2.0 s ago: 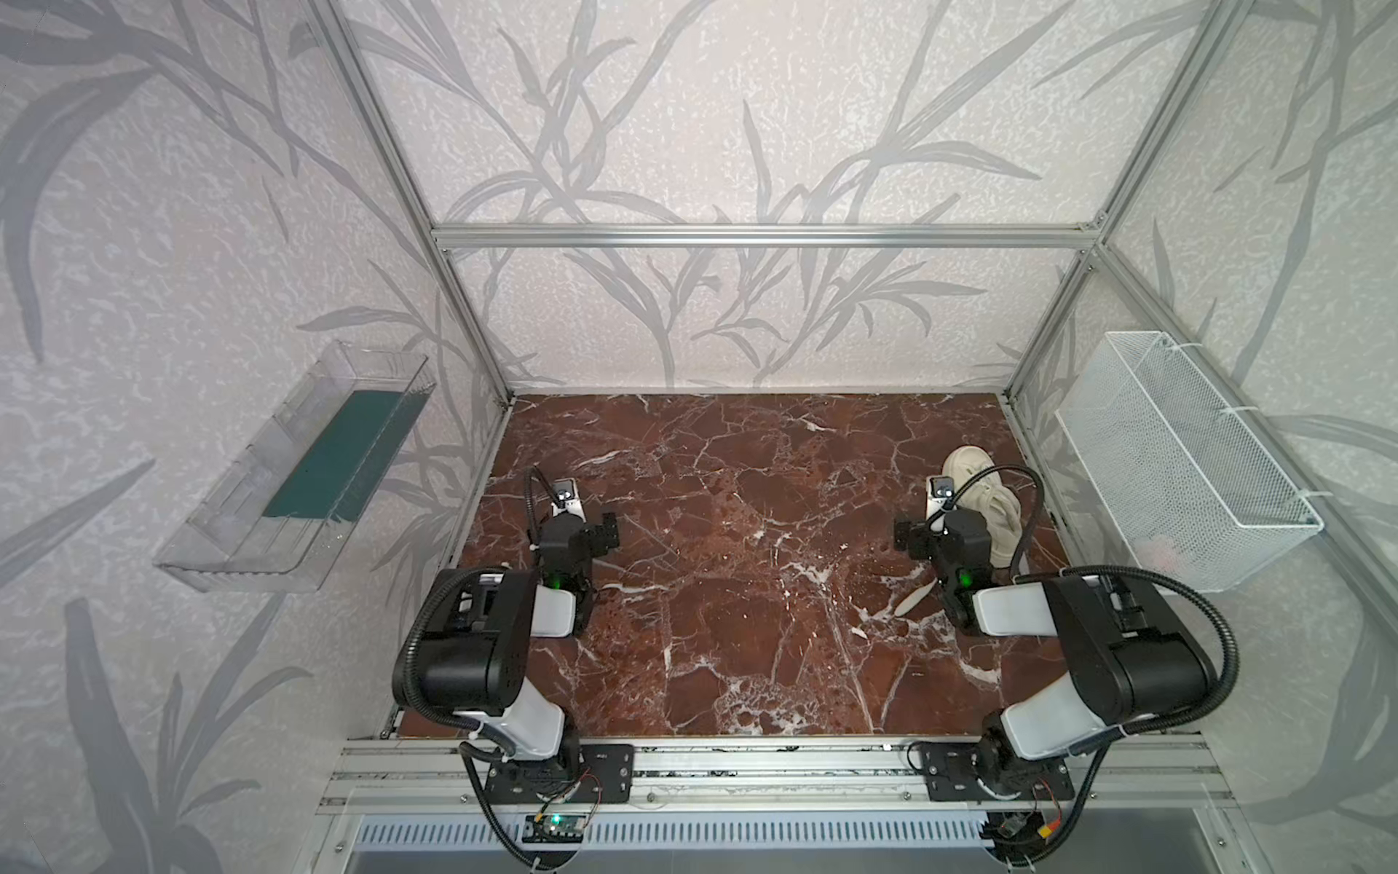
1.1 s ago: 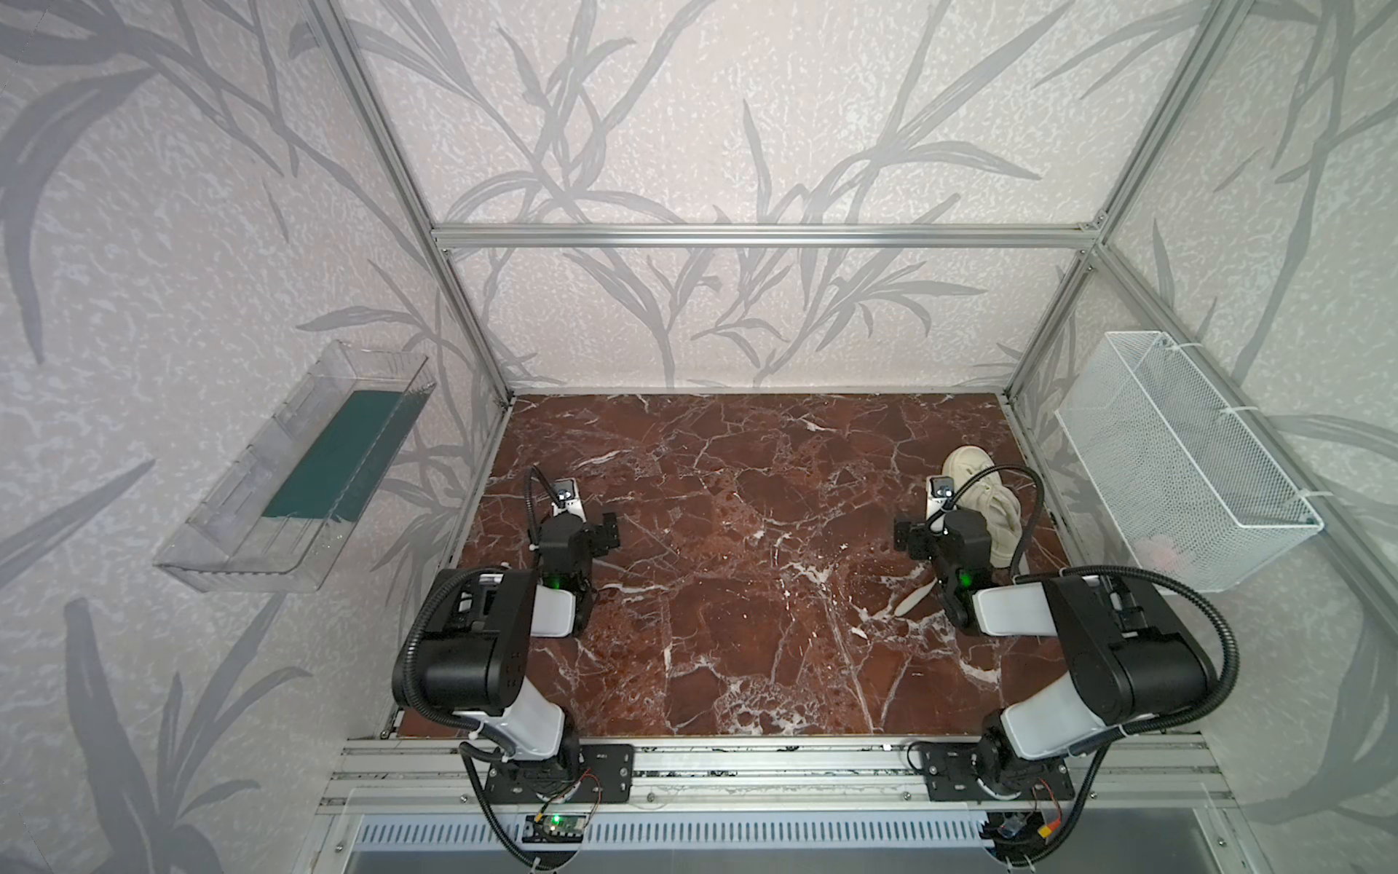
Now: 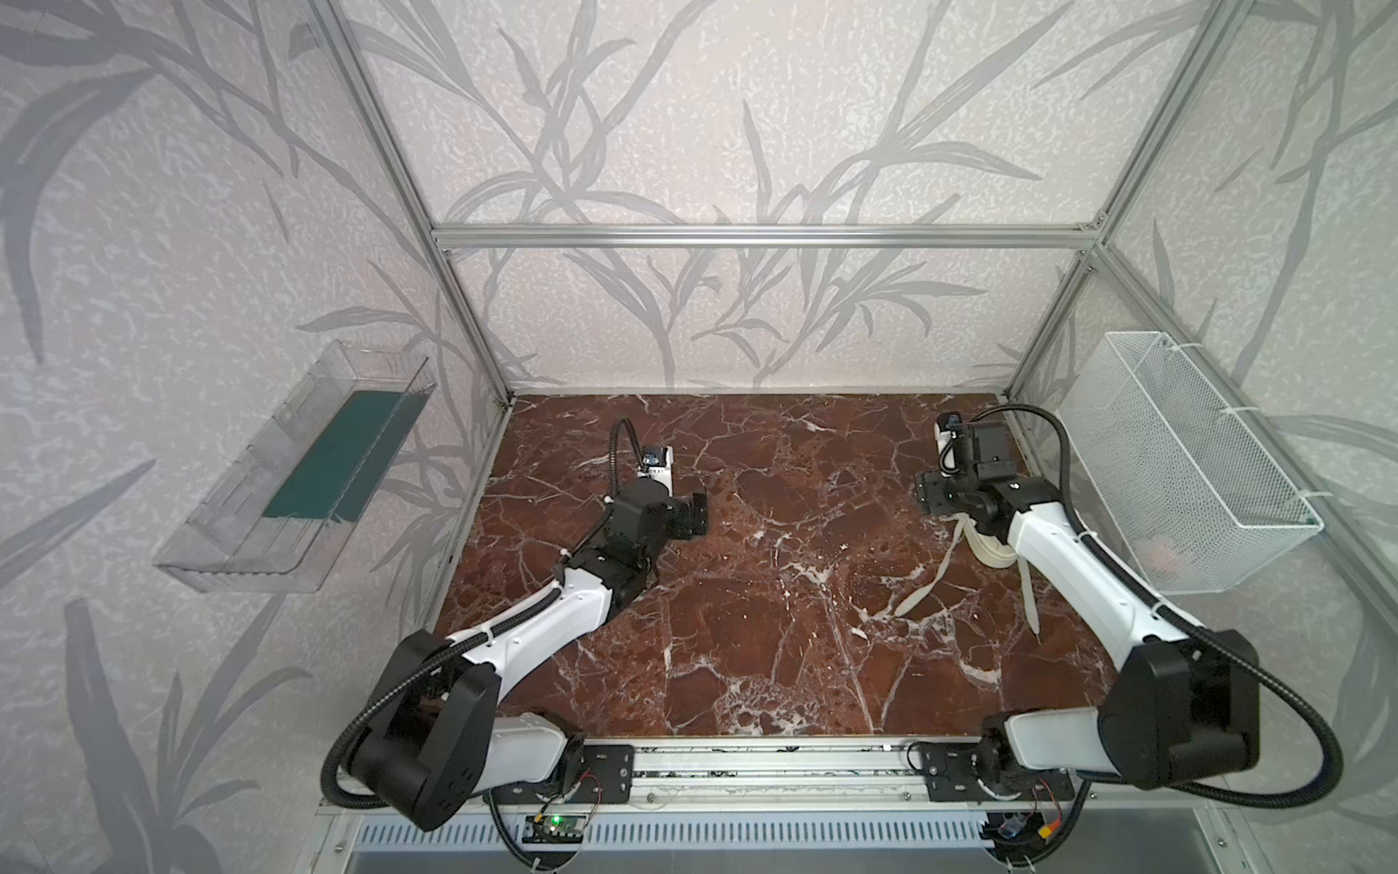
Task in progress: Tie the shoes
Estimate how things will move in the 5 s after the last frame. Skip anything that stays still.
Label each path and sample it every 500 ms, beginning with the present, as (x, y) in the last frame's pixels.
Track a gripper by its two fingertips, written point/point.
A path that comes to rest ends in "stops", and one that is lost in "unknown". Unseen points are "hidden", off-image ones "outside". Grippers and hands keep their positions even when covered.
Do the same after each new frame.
beige lace-up shoe: (983, 505) (983, 505) (983, 505) (982, 505) (956, 511) (891, 518) (818, 524) (800, 520) (804, 517) (789, 525) (790, 527)
robot's left gripper: (656, 486)/(706, 490) (686, 494)/(734, 501) (691, 494)/(739, 502) (693, 492)/(742, 501) (688, 489)/(738, 497) (667, 497)/(720, 506) (649, 519)/(703, 529) (647, 530)/(700, 539) stops
robot's right gripper: (925, 486)/(973, 480) (965, 498)/(991, 493) (976, 515)/(995, 511) (981, 521)/(993, 519) (945, 520)/(951, 519) (871, 533)/(875, 532) (785, 547)/(789, 545) (809, 527)/(813, 525) (806, 537)/(809, 535) (767, 541)/(775, 539) (778, 538)/(807, 530)

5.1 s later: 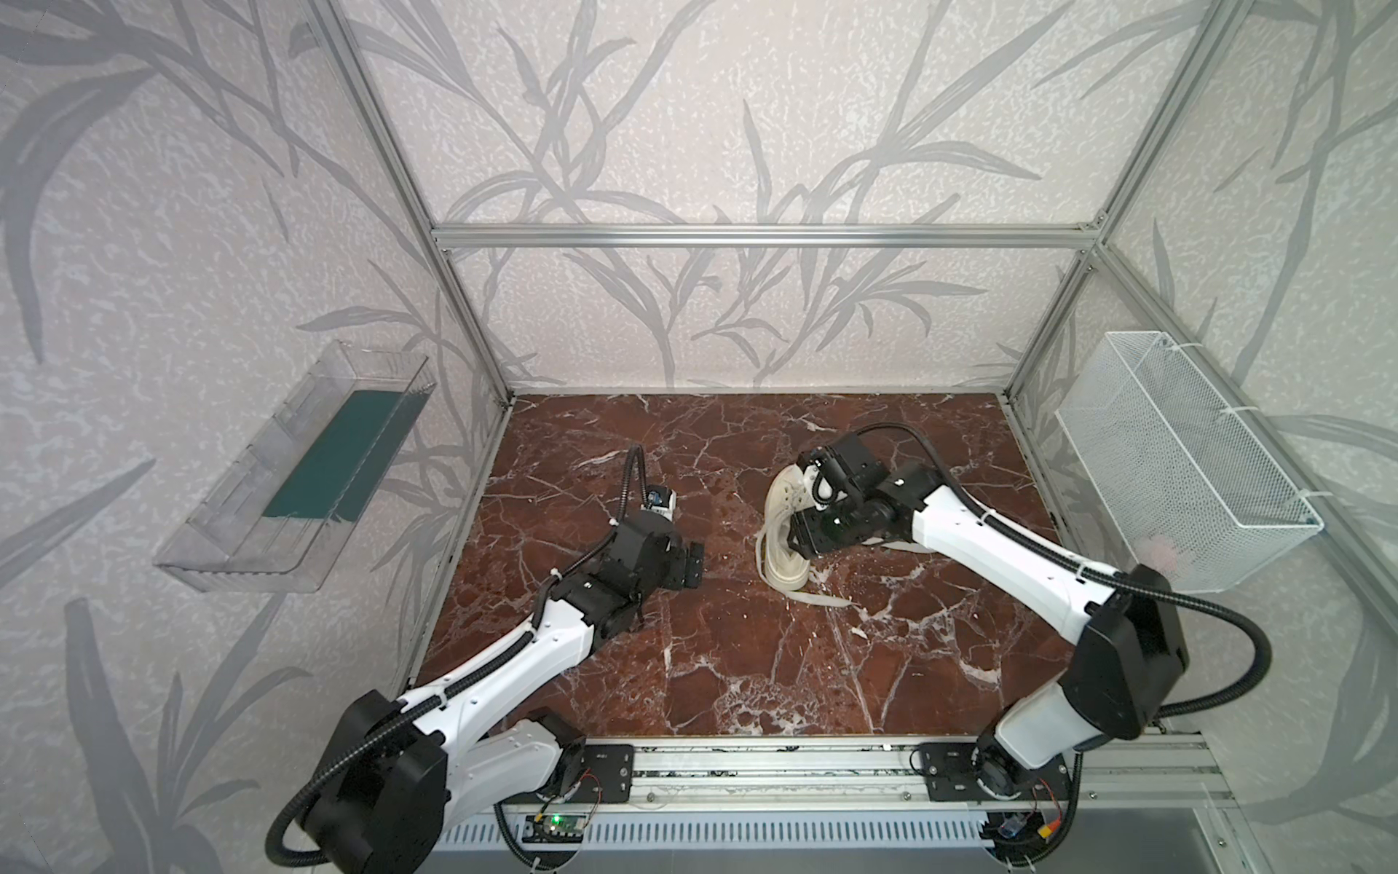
robot's left gripper: (651, 539)/(702, 548) (660, 546)/(710, 554) (663, 548)/(712, 557) (664, 548)/(713, 556) (664, 548)/(713, 556) (660, 546)/(710, 554) (661, 540)/(711, 548) (673, 531)/(722, 539) (684, 526)/(732, 535) stops
robot's right gripper: (790, 542)/(821, 533) (826, 589)/(854, 583) (818, 603)/(839, 596) (819, 608)/(835, 602) (827, 605)/(830, 603) (807, 589)/(808, 588) (782, 501)/(783, 501) (842, 468)/(844, 468) (889, 468)/(891, 468) (895, 482)/(901, 482) (903, 488)/(931, 492)

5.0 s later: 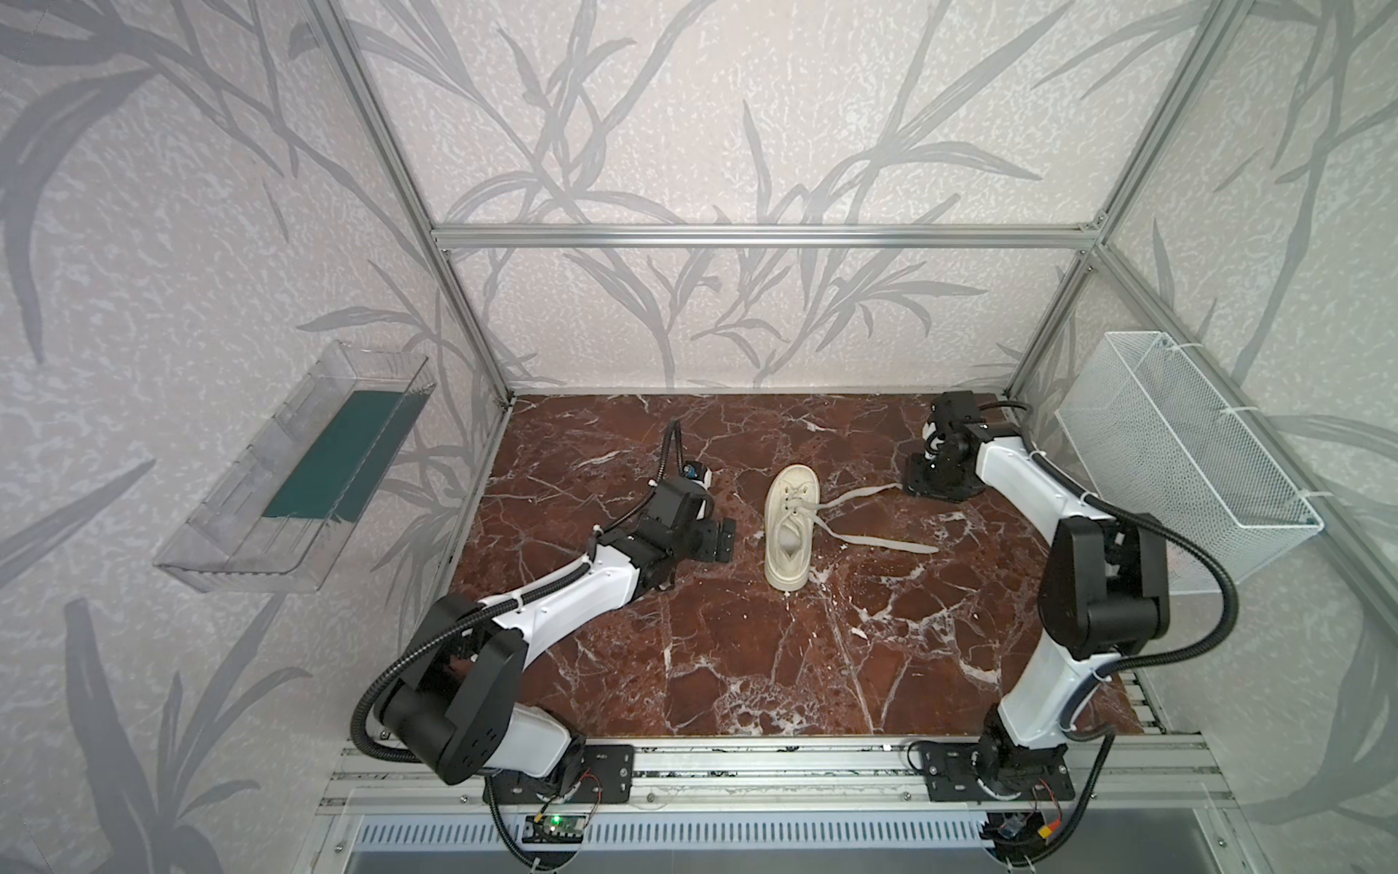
robot's right gripper: (903, 488)/(931, 493) (912, 533)/(939, 541) (911, 540)/(935, 547) (911, 545)/(930, 549) (911, 539)/(914, 539) (853, 431)/(855, 431) (746, 443)/(748, 443) (724, 470)/(726, 470) (713, 485)/(715, 485) (703, 496)/(706, 496) (704, 498)/(705, 498)

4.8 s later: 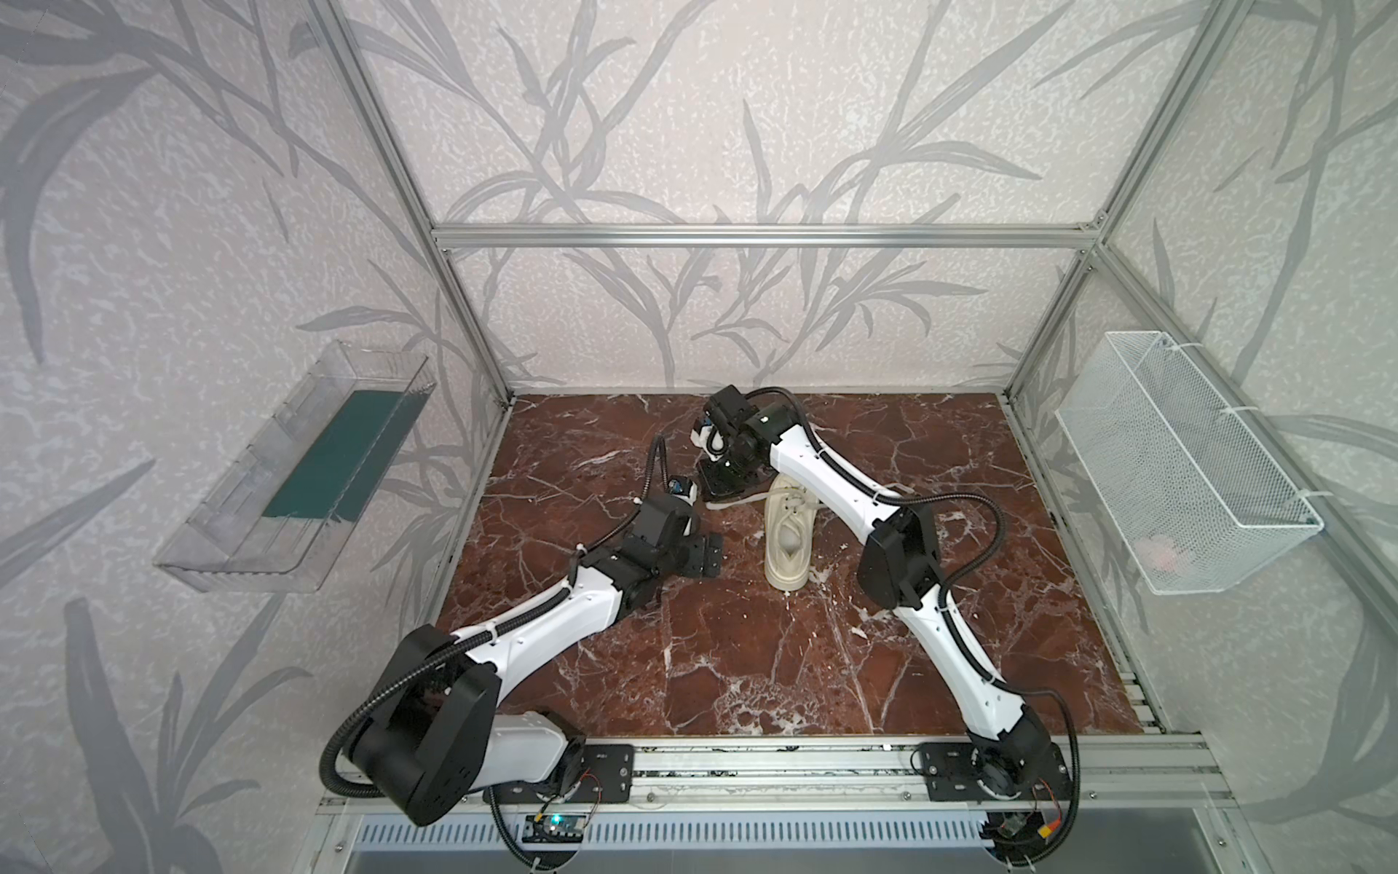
robot's left gripper: (674, 535)/(722, 543) (674, 536)/(722, 544) (697, 543)/(743, 550) (738, 549)/(780, 557) (746, 545)/(788, 556) (672, 549)/(715, 551) (666, 556)/(710, 558) (668, 558)/(711, 559) (680, 546)/(723, 548) (690, 540)/(731, 543) (703, 529)/(743, 532)
robot's right gripper: (701, 498)/(706, 497) (710, 487)/(711, 487) (734, 447)/(736, 446) (737, 448)/(739, 448) (750, 456)/(752, 455) (718, 465)/(720, 465) (697, 495)/(710, 493) (709, 483)/(738, 480) (875, 497)/(907, 506) (880, 499)/(911, 506) (880, 481)/(910, 487)

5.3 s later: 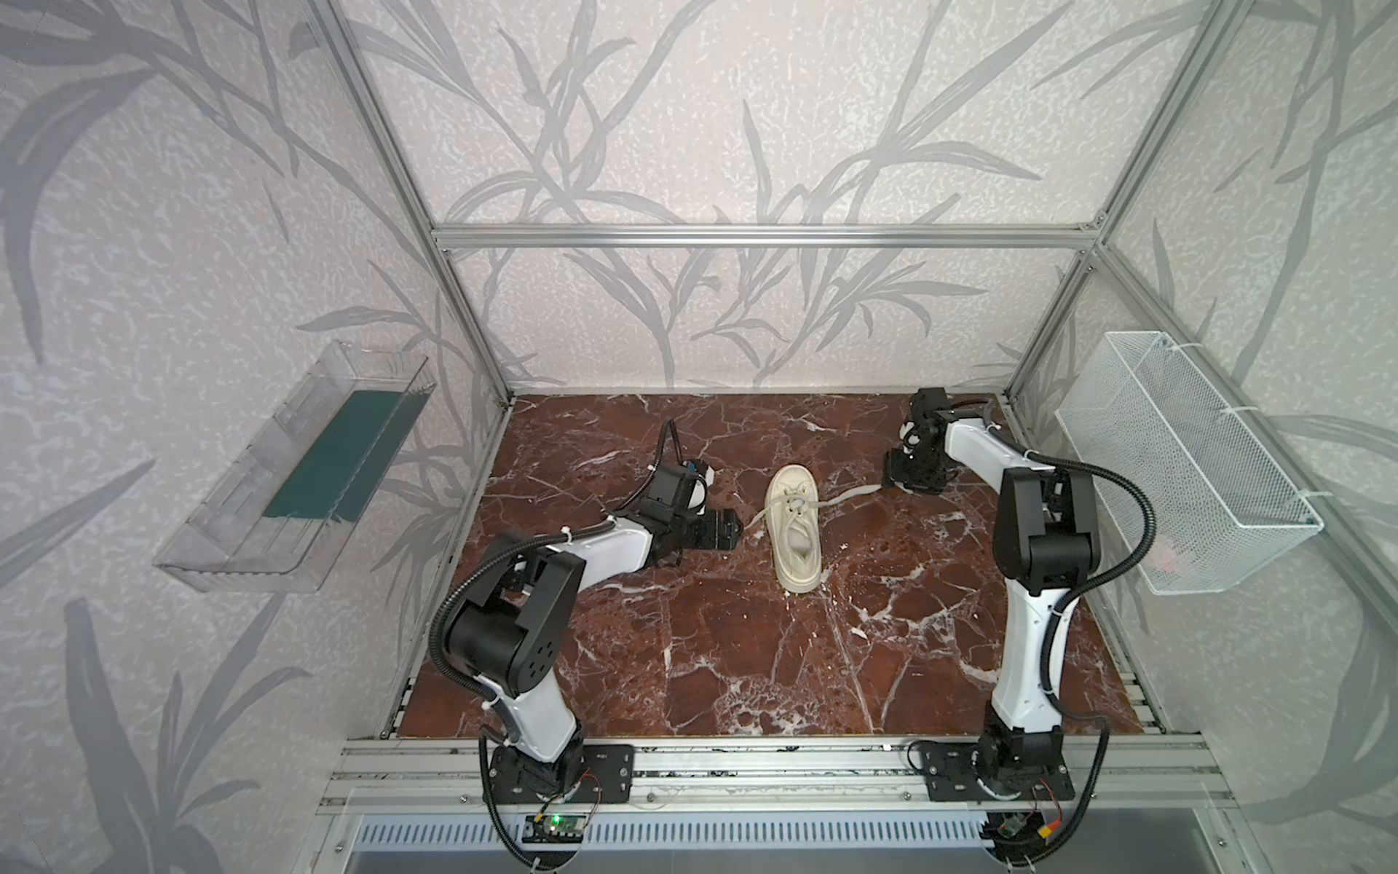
robot's left gripper: (707, 525)/(745, 528) (708, 524)/(746, 526) (708, 522)/(746, 524) (709, 519)/(747, 521) (696, 517)/(734, 522) (695, 520)/(733, 525) (694, 522)/(732, 526) (694, 523)/(732, 527) (692, 521)/(728, 525) (703, 520)/(709, 521) (716, 455)/(716, 455)
robot's right gripper: (884, 484)/(914, 489) (877, 492)/(905, 499) (872, 494)/(898, 505) (869, 479)/(895, 488) (869, 481)/(894, 489) (869, 470)/(896, 478) (869, 481)/(895, 488) (869, 509)/(895, 518) stops

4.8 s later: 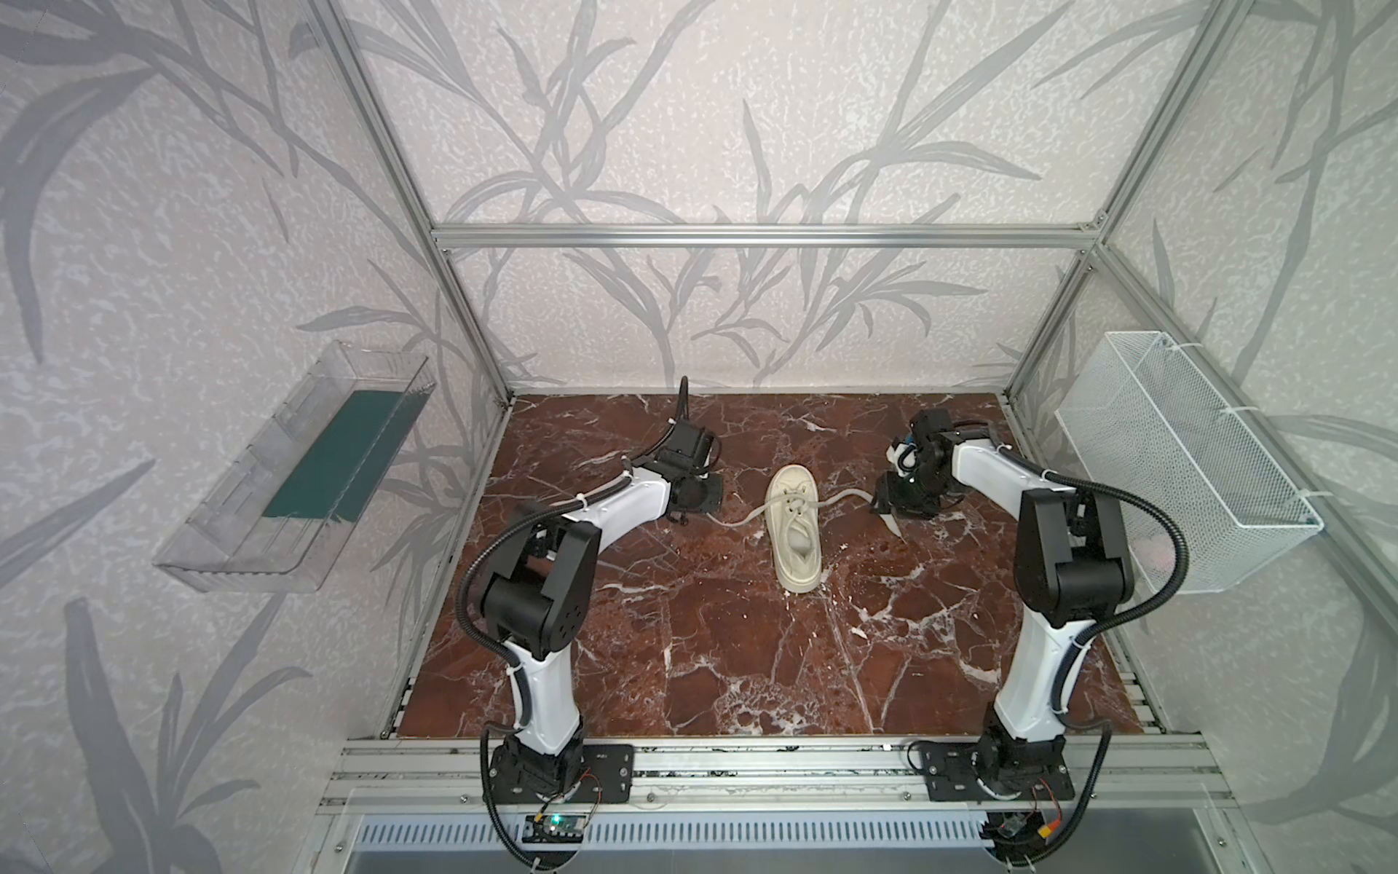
robot's left gripper: (712, 494)/(712, 494) (739, 425)/(739, 425) (850, 460)/(850, 460) (899, 535)/(902, 537) (870, 514)/(903, 527) (812, 462)/(846, 470) (729, 469)/(763, 472) (672, 491)/(705, 485) (622, 521)/(653, 509) (630, 528)/(660, 517) (659, 536)/(690, 528)
robot's right gripper: (871, 510)/(897, 515) (879, 514)/(897, 515) (886, 508)/(889, 508) (894, 495)/(895, 495) (885, 497)/(898, 498) (874, 510)/(888, 511) (883, 518)/(889, 517) (800, 474)/(802, 474) (685, 566)/(704, 560) (771, 530)/(799, 525) (883, 594)/(909, 595)

